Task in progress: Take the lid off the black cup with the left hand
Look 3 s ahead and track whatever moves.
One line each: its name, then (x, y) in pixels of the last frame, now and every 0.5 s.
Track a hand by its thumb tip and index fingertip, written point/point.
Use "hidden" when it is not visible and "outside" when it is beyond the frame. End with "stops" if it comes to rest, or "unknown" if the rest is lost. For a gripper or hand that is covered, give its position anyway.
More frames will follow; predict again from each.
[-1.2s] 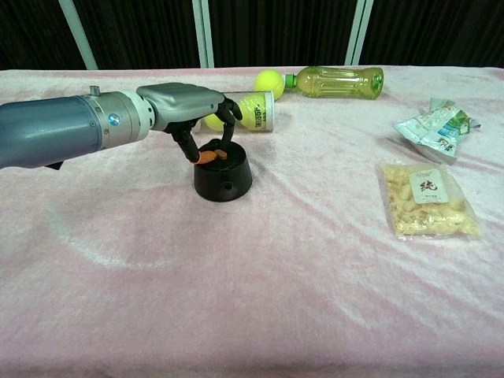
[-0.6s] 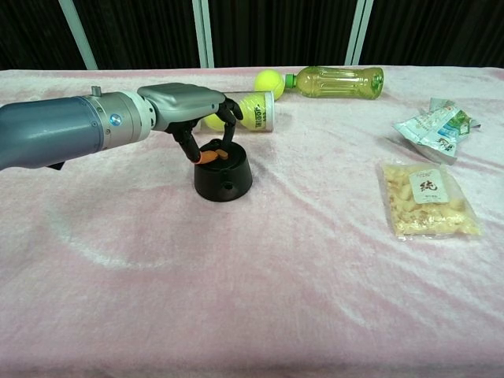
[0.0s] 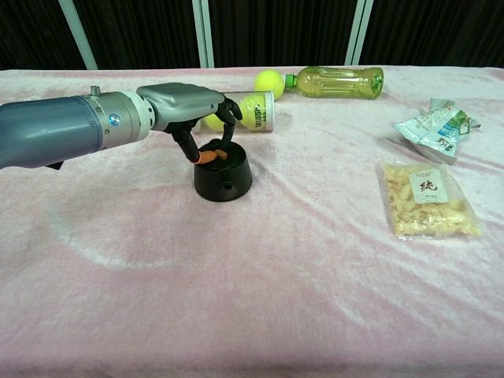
round black lid with brown knob: (221, 158) (227, 146) (206, 117) (152, 153) (157, 176) stops
five-fingered robot hand: (215, 155)/(224, 150) (221, 141)/(228, 135) (199, 113)/(207, 107) (146, 148)/(154, 143) (153, 172)/(160, 167) (146, 143)/(173, 87) outside

